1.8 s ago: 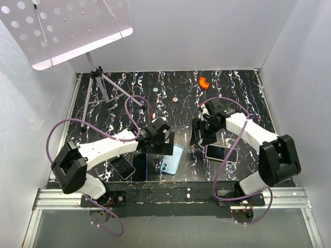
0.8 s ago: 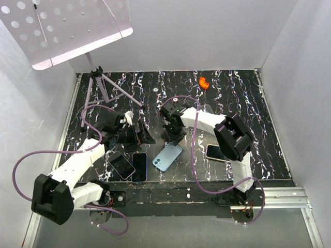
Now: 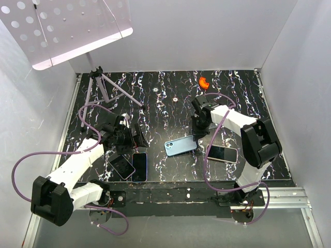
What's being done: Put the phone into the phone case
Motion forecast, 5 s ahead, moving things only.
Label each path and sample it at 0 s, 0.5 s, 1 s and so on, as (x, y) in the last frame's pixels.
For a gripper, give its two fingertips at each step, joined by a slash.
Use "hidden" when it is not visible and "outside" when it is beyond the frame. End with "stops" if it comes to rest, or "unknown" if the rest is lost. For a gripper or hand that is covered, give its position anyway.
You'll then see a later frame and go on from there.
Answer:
black phone with silver edge: (122, 165) (122, 165) (122, 165) (122, 165) (121, 166) (121, 165) (121, 156) (136, 150) (153, 150) (170, 155) (171, 155)
robot's left gripper: (132, 151)/(148, 145) (123, 156)/(141, 151) (119, 164)/(136, 156) (115, 171)/(131, 160) (116, 174)/(129, 162) (118, 172)/(128, 164) (118, 161)/(129, 154) (131, 154)/(143, 152) (147, 152)/(160, 155) (160, 155)/(171, 162) (162, 154)/(173, 162)
robot's right gripper: (195, 140)/(195, 140) (189, 140)/(196, 141) (188, 137)/(199, 139) (189, 140)/(200, 142) (188, 141)/(200, 142) (188, 141)/(200, 142) (187, 139)/(198, 141) (186, 133)/(197, 136) (180, 132)/(188, 136) (172, 137)/(177, 140) (171, 146)/(172, 147)

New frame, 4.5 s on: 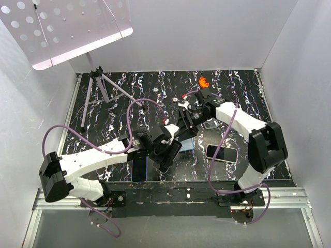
light blue phone case: (178, 145) (178, 145) (178, 145) (178, 145) (178, 145) (178, 145) (178, 145) (178, 145) (177, 145) (175, 144) (171, 144)
black phone with silver edge: (170, 155) (171, 155) (171, 154) (172, 154) (183, 142) (183, 140) (183, 139) (181, 139) (178, 140) (175, 140) (172, 141)
robot's left gripper: (160, 155)/(171, 162) (162, 154)/(173, 162) (161, 153)/(173, 161) (154, 146)/(173, 154) (141, 143)/(159, 142) (148, 151)/(162, 146) (152, 154)/(165, 148) (155, 152)/(167, 144) (160, 147)/(170, 140) (160, 145)/(170, 139) (156, 146)/(167, 140)
robot's right gripper: (172, 137)/(177, 140) (171, 146)/(172, 147) (171, 148)/(171, 148) (172, 147)/(172, 147) (186, 138)/(186, 138) (195, 133)/(195, 133) (190, 134)/(190, 134) (185, 135)/(185, 135) (181, 137)/(181, 137) (178, 137)/(178, 137) (175, 139)/(175, 139)

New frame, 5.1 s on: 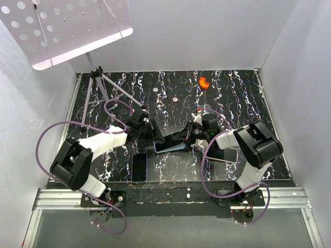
black phone with silver edge: (171, 142) (170, 143) (168, 144) (168, 144) (168, 145) (168, 145) (167, 145) stops
robot's left gripper: (154, 144)/(164, 139) (159, 144)/(160, 144) (161, 146)/(161, 146) (161, 146)/(162, 146) (161, 146)/(162, 146) (163, 148)/(163, 148) (165, 147)/(165, 147) (163, 147)/(163, 147) stops
robot's right gripper: (174, 139)/(174, 139) (173, 141)/(174, 142) (169, 142)/(174, 145) (171, 145)/(179, 146) (172, 146)/(182, 147) (171, 148)/(181, 148) (170, 149)/(180, 148) (171, 150)/(181, 149) (167, 149)/(177, 148) (183, 150)/(190, 153) (181, 153)/(183, 155)

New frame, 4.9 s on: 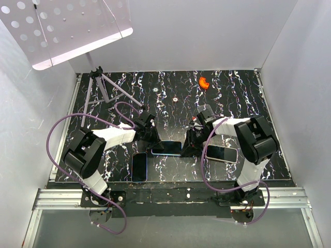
robot's left gripper: (162, 148)/(163, 148) (163, 148)/(163, 148) (174, 152)/(174, 152) (173, 152)/(174, 152) (171, 151)/(172, 151) (173, 149)/(174, 149) (176, 146)/(177, 145) (174, 145)/(174, 144) (149, 137)/(163, 133) (129, 138)/(141, 128) (127, 139)/(137, 129)
robot's right gripper: (181, 153)/(184, 155) (181, 154)/(181, 154) (181, 155)/(182, 155) (182, 146)/(192, 149) (181, 145)/(185, 148) (180, 145)/(182, 146) (180, 146)/(181, 146) (180, 145)/(181, 146) (182, 135)/(190, 138) (183, 145)/(191, 148) (179, 151)/(181, 153)

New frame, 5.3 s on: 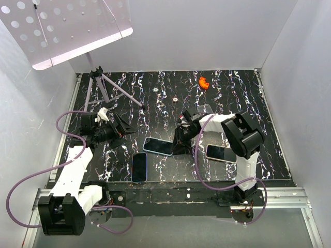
light blue phone case: (158, 146) (140, 139) stops
black phone with silver edge: (158, 146) (140, 139) stops
clear phone case with white ring: (207, 117) (207, 117) (207, 117) (207, 117) (207, 117) (207, 117) (207, 117) (207, 120) (203, 126) (196, 132) (189, 138)
robot's left gripper: (127, 140)/(136, 130) (126, 143)/(136, 133) (126, 144)/(136, 134) (129, 145)/(139, 135) (145, 142)/(159, 136) (140, 139)/(159, 138) (138, 140)/(157, 139) (136, 143)/(155, 142) (136, 143)/(155, 142) (135, 143)/(154, 141) (141, 145)/(158, 142)
robot's right gripper: (170, 152)/(172, 153) (152, 141)/(154, 142) (157, 136)/(162, 137) (192, 130)/(198, 132) (201, 129)/(208, 132) (203, 126)/(213, 128) (199, 122)/(209, 122) (200, 127)/(207, 128) (192, 137)/(197, 137) (166, 143)/(172, 144) (173, 132)/(180, 134)

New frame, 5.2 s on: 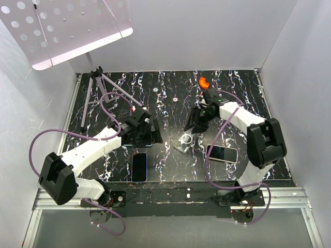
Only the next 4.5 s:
clear phone case with white ring: (187, 140) (187, 141) (188, 141) (186, 143) (180, 146) (177, 150) (178, 153) stops
robot's left gripper: (146, 145)/(162, 141) (159, 146)/(173, 143) (171, 147)/(180, 145) (173, 145)/(173, 145) (161, 144)/(162, 144) (162, 145)/(162, 146) (156, 143)/(172, 150) (152, 144)/(169, 148) (135, 151)/(153, 151) (126, 166)/(144, 164)
robot's right gripper: (185, 130)/(191, 133) (202, 130)/(208, 134) (202, 134)/(208, 138) (203, 134)/(208, 138) (203, 135)/(209, 138) (202, 135)/(208, 139) (202, 135)/(208, 139) (201, 136)/(208, 140) (197, 138)/(206, 142) (196, 139)/(205, 143)

